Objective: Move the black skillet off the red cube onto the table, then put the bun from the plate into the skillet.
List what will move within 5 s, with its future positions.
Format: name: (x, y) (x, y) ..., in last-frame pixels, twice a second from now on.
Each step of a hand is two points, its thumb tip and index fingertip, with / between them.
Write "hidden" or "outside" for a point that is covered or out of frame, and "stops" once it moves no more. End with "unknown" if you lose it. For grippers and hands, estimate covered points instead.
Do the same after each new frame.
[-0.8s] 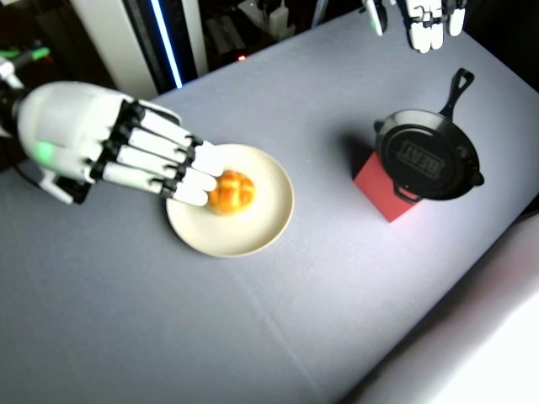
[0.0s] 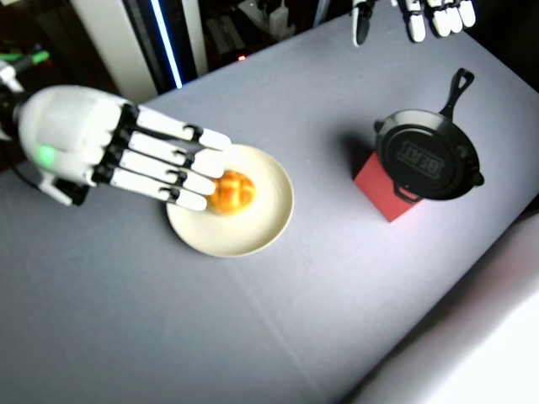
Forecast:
black skillet: (430, 148) (430, 148) (430, 148) (430, 148) (430, 148) (430, 148) (429, 146) (425, 127) (375, 86) (352, 91) (337, 107)
left robot hand: (175, 131)/(228, 143) (174, 133)/(225, 145) (178, 133)/(232, 144) (177, 133)/(231, 145) (177, 133)/(229, 147) (179, 133)/(231, 151) (179, 131)/(224, 156) stops
right robot hand: (357, 45)/(418, 40) (400, 78)/(487, 78) (397, 75)/(478, 77) (407, 80)/(485, 83) (418, 98)/(489, 113) (429, 113)/(466, 136) (438, 106)/(466, 125) (430, 85)/(461, 104) (399, 48)/(425, 69) (377, 50)/(406, 75) (357, 62)/(391, 91)

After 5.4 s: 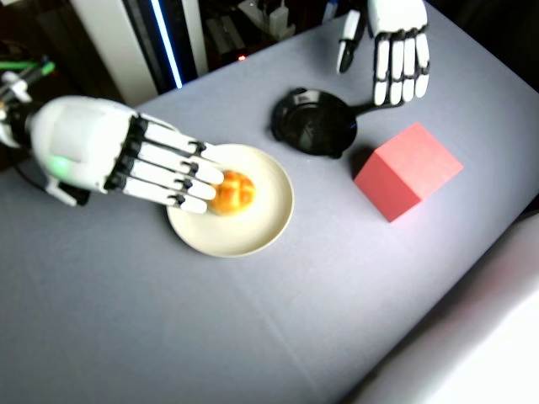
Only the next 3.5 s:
golden bun: (231, 192) (231, 192) hidden hidden hidden (310, 104) hidden (304, 105)
left robot hand: (180, 133)/(222, 157) (203, 154)/(244, 171) (216, 168)/(252, 182) (239, 149)/(276, 158) (278, 111)/(318, 116) (298, 86)/(347, 84) (275, 81)/(341, 75) (215, 84)/(289, 83)
right robot hand: (340, 72)/(379, 104) (345, 55)/(394, 68) (347, 50)/(398, 59) (353, 43)/(408, 53) (363, 30)/(423, 44) (367, 21)/(429, 38) (366, 17)/(428, 32) (371, 6)/(444, 13)

